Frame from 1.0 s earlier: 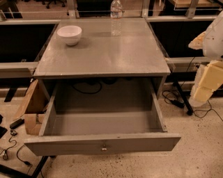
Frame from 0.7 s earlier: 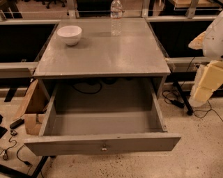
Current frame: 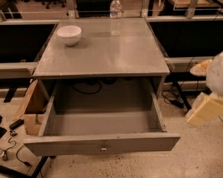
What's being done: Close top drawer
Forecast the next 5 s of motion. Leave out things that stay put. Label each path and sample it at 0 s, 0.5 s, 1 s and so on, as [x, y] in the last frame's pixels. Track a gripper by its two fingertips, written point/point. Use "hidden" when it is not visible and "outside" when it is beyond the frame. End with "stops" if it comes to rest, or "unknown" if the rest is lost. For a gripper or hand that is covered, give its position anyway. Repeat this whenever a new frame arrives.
gray top drawer: [103, 117] [103, 117] [103, 117] [103, 117] [103, 117] [103, 117] [103, 115] [103, 111] [103, 107] [103, 103] [102, 100]
robot gripper with yellow fingers: [190, 71]/[187, 122] [182, 111]/[178, 135] [170, 148]/[169, 151] [166, 155]/[165, 158] [162, 155]/[161, 158] [152, 154]/[151, 157] [143, 150]/[143, 153] [140, 142]/[140, 145] [136, 134]/[136, 137] [136, 130]/[135, 133] [132, 123]/[132, 127]

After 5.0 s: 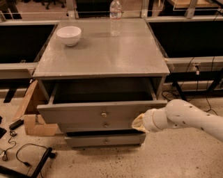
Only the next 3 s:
gray top drawer: [102, 100] [102, 97] [103, 96] [103, 94] stops
robot gripper with yellow fingers: [132, 123]/[132, 127] [130, 117]/[130, 120] [128, 109]/[127, 112] [128, 108]/[127, 110] [127, 108]/[127, 110] [128, 103]/[127, 120] [129, 102]/[129, 129]

